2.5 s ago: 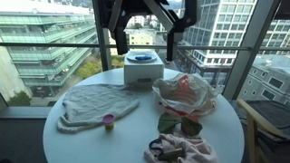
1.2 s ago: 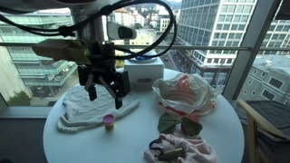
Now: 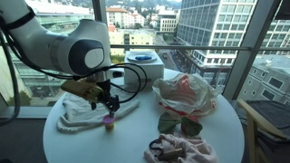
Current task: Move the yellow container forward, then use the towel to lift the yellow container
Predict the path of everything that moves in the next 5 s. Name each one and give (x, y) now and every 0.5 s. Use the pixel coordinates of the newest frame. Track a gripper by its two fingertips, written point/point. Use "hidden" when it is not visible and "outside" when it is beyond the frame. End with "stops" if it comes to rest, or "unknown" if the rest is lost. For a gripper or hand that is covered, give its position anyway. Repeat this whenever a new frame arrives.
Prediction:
yellow container with pink lid: (109, 122) (110, 123) (111, 124) (113, 124) (120, 123) (124, 120) stops
gripper: (111, 116)/(95, 109) (121, 121)/(104, 116) (123, 125)/(106, 119) (119, 126)/(110, 123) (126, 125)/(117, 122) (132, 123)/(120, 120) (136, 124)/(119, 120) (120, 117)/(102, 115) (101, 122)/(86, 117) (100, 114)/(92, 104) (108, 120)/(103, 108)

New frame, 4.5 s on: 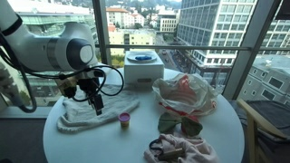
light grey towel: (96, 106) (96, 106) (96, 107) (95, 107) (97, 108) (102, 109) (113, 116) (120, 124) (124, 127) stops
gripper: (99, 114)/(91, 104) (108, 119)/(103, 108) (108, 124)/(105, 115) (107, 120)/(106, 117) (103, 114)/(103, 113) (117, 103)/(117, 103) (134, 107)/(133, 107) (145, 113)/(144, 112) (153, 128)/(150, 124) (142, 127)/(133, 117) (128, 117)/(119, 107)

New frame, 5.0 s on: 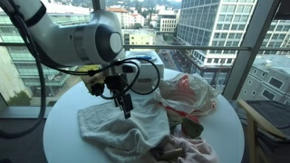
light grey towel: (125, 128) (125, 128) (125, 128) (124, 129) (120, 130) (116, 102) (92, 64) (83, 46) (93, 72) (104, 98) (111, 118)
gripper: (128, 117)/(119, 107) (125, 119)/(115, 109) (128, 124)/(118, 114) (126, 124)/(120, 118) (119, 118)/(113, 113) (111, 78)/(103, 77) (89, 22)/(80, 27) outside/(70, 3) (100, 43)/(89, 46) (110, 85)/(100, 85) (112, 106)/(102, 105)

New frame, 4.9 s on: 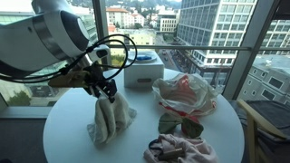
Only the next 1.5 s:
gripper: (113, 101)/(103, 101) (114, 116)/(104, 115) (118, 120)/(106, 118) (111, 111)/(96, 107)

